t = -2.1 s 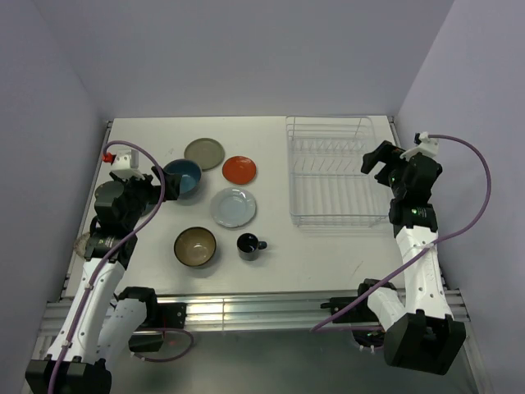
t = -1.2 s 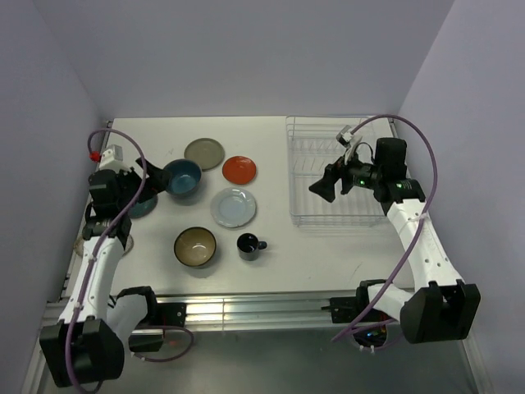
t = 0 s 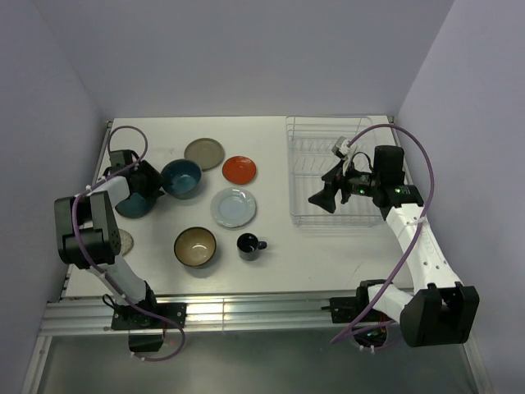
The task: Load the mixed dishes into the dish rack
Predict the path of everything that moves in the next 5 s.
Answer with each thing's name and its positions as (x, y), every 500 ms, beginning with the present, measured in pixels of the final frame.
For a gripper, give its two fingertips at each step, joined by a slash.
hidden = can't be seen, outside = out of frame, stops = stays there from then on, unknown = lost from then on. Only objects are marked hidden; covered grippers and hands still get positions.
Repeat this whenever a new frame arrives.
blue bowl: (181, 178) (180, 178) (188, 171) (217, 165) (254, 172) (262, 171) (267, 170) (270, 161) (271, 156) (274, 158) (276, 160)
robot's left gripper: (163, 192)/(171, 183) (168, 191)/(169, 190) (170, 186)/(171, 185) (215, 178)/(215, 177) (246, 186)/(246, 185) (254, 184)/(255, 183) (259, 184)/(259, 183) (264, 174)/(264, 173) (265, 171)/(266, 170) (268, 173)/(269, 172) (271, 174)/(272, 173)
robot's right gripper: (309, 198)/(321, 178) (309, 199)/(322, 180) (312, 198)/(325, 179) (290, 176)/(306, 165) (269, 158)/(289, 159) (267, 160)/(288, 163) (263, 161)/(283, 166) (261, 161)/(282, 169) (261, 159)/(281, 166) (264, 161)/(284, 165) (267, 164)/(287, 166)

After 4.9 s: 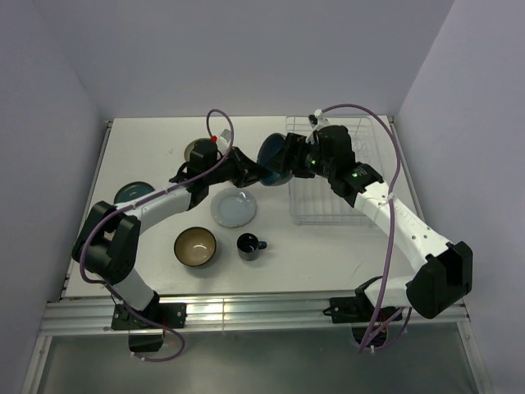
blue bowl: (276, 159) (278, 161) (281, 161) (283, 161) (284, 162) (285, 162) (288, 162) (290, 163) stops
robot's left gripper: (270, 174)/(271, 173) (273, 175)/(273, 174) (275, 175)/(275, 174) (276, 177)/(277, 176) (279, 176)/(279, 175) (280, 177)/(281, 176) (282, 177)/(283, 176) (285, 178)/(285, 177) (286, 183)/(291, 177) stops
robot's right gripper: (267, 163)/(286, 166) (269, 165)/(288, 166) (271, 164)/(289, 166) (274, 165)/(291, 168) (277, 163)/(293, 166) (278, 164)/(295, 167) (278, 163)/(295, 166) (280, 162)/(297, 166) (283, 165)/(298, 169) (285, 166)/(299, 170) (287, 163)/(299, 167)

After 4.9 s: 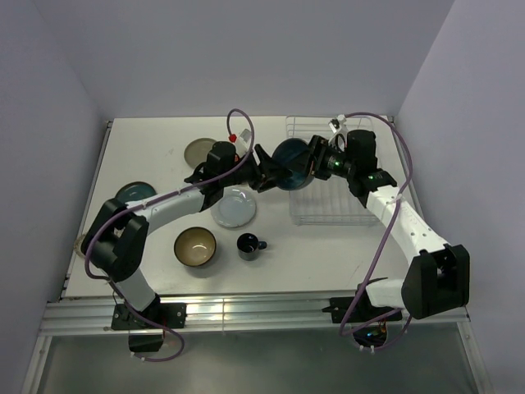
blue bowl: (293, 164) (296, 158) (299, 156) (301, 160) (318, 159) (339, 166) (351, 168) hidden hidden hidden (355, 176)
robot's left gripper: (285, 182)/(292, 174) (285, 181)/(292, 174) (283, 183)/(291, 175) (274, 177)/(282, 171) (232, 168)/(244, 167) (192, 192)/(211, 194) (184, 190)/(205, 192) stops
robot's right gripper: (286, 163)/(299, 168) (291, 159)/(302, 164) (294, 158)/(305, 163) (297, 160)/(309, 164) (314, 161)/(329, 162) (335, 170)/(352, 167) (349, 173)/(368, 166) (352, 173)/(368, 164) (357, 179)/(371, 167) (368, 170)/(371, 168) (365, 169)/(369, 166)

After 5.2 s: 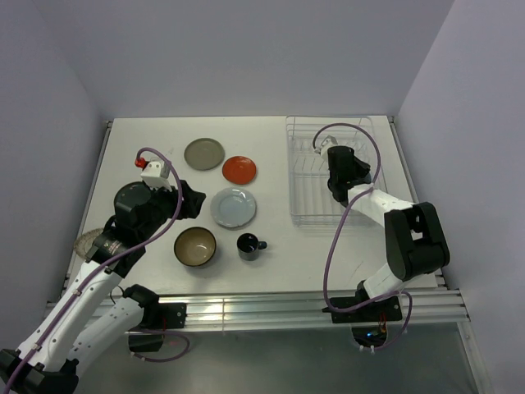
blue bowl: (355, 176) (358, 176) (364, 176) (362, 180) (361, 183) (360, 185) (357, 186) (353, 189) (348, 192) (342, 195) (337, 197)
robot's right gripper: (365, 168)/(368, 165) (369, 166)/(372, 162) (376, 161)/(378, 158) (372, 165)/(374, 161) (371, 171)/(373, 167) (371, 173)/(373, 170) (367, 176)/(370, 171) (356, 183)/(362, 172) (344, 190)/(356, 172) (332, 192)/(349, 173) (325, 183)/(347, 165)

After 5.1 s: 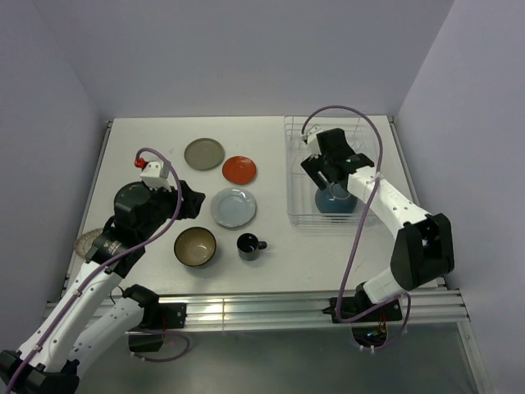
blue bowl: (336, 198) (334, 199) (334, 199) (334, 199) (335, 199) (349, 199) (354, 199) stops
robot's left gripper: (183, 191)/(203, 194) (190, 195)/(210, 198) (209, 196)/(224, 198) (267, 186)/(280, 187) (287, 194)/(294, 195) (289, 194)/(292, 194) (290, 194)/(294, 194) (283, 192)/(299, 194) (277, 166)/(296, 170) (198, 211)/(216, 209) (170, 252)/(185, 238)
robot's right gripper: (325, 179)/(347, 162) (311, 180)/(328, 168) (308, 197)/(314, 193) (309, 197)/(313, 194) (310, 197)/(315, 195) (325, 196)/(329, 195) (332, 198)/(337, 196) (324, 191)/(332, 187) (318, 191)/(325, 183) (310, 205)/(315, 194) (311, 205)/(315, 195)

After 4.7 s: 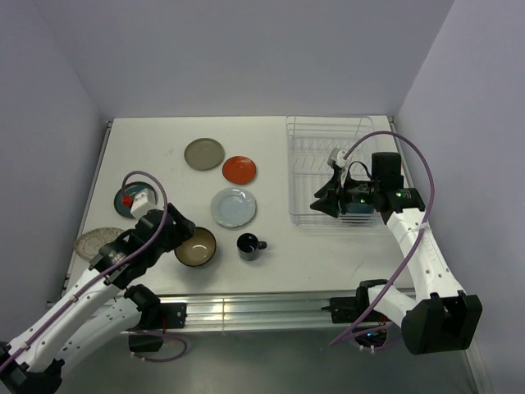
dark bowl with tan interior: (195, 247) (195, 247) (193, 247) (204, 233) (237, 202) (255, 189) (259, 186) (261, 181) stops
robot's left gripper: (176, 234)/(192, 223) (171, 262)/(184, 249) (186, 262)/(188, 260) (188, 250)/(190, 248) (234, 203)/(236, 202) (254, 193)/(256, 192) (257, 191)/(258, 190) (260, 186)/(261, 185) (261, 184)/(263, 183) (262, 182)/(267, 180) (264, 180)/(267, 178)
robot's right gripper: (310, 205)/(315, 195) (311, 205)/(315, 194) (311, 205)/(315, 194) (311, 206)/(315, 195) (299, 191)/(310, 175) (274, 166)/(290, 167) (263, 170)/(279, 175) (258, 175)/(274, 182) (259, 177)/(273, 183) (259, 182)/(273, 184) (264, 179)/(276, 180)

